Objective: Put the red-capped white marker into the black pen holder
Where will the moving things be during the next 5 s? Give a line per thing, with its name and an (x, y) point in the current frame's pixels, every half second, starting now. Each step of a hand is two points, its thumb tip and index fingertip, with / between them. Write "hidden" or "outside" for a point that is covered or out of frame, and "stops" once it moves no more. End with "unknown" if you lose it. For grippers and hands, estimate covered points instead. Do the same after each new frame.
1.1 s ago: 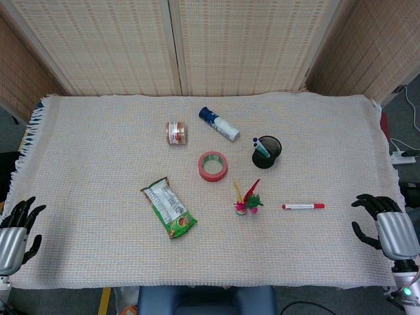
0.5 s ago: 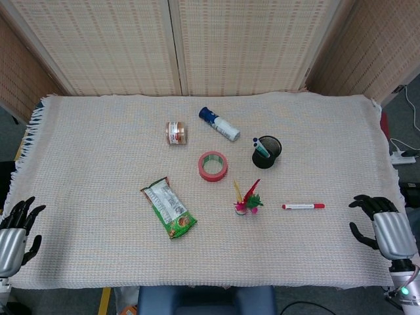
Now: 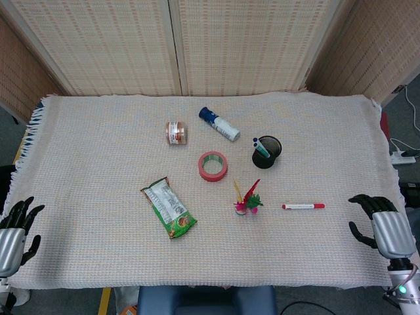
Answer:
red-capped white marker: (303, 207) (303, 207) (303, 207) (303, 207) (303, 207) (304, 208) (303, 202) (295, 179) (280, 151) (264, 140) (266, 148)
right robot hand: (350, 222)/(348, 200) (339, 215)/(335, 194) (310, 209)/(302, 190) (298, 211)/(290, 195) (297, 213)/(289, 199) (296, 212)/(292, 204) (294, 205)/(291, 198) (288, 182)/(285, 175) (276, 155)/(275, 146) (266, 146)/(260, 132) (269, 154)/(264, 140)

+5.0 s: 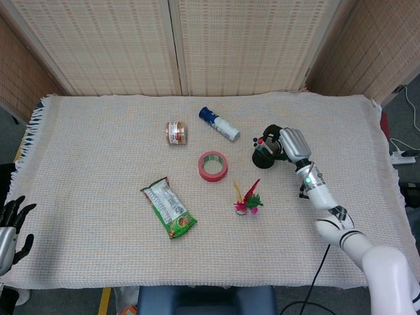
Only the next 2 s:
right robot hand: (269, 154)/(264, 140) (274, 157)/(274, 147) (274, 154)/(272, 142) (276, 150)/(274, 138) (322, 193)/(320, 182)

